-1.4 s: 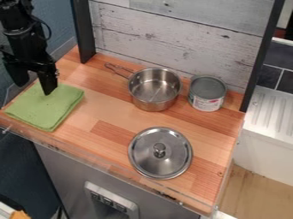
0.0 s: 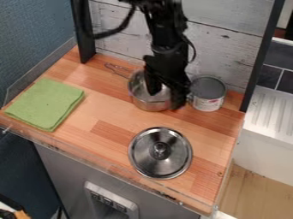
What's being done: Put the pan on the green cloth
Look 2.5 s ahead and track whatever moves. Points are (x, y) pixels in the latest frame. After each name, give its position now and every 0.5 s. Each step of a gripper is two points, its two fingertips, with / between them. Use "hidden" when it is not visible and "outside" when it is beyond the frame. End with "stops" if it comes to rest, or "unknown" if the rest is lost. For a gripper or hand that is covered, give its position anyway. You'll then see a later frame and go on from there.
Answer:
small steel pan with wire handle: (153, 88) (153, 89) (151, 85) (112, 85) (74, 85) (43, 85)
black robot gripper: (153, 95)/(176, 109) (164, 99)/(177, 111) (163, 97)/(169, 106) (123, 95)/(129, 103) (84, 92)/(89, 100) (52, 91)/(57, 98)

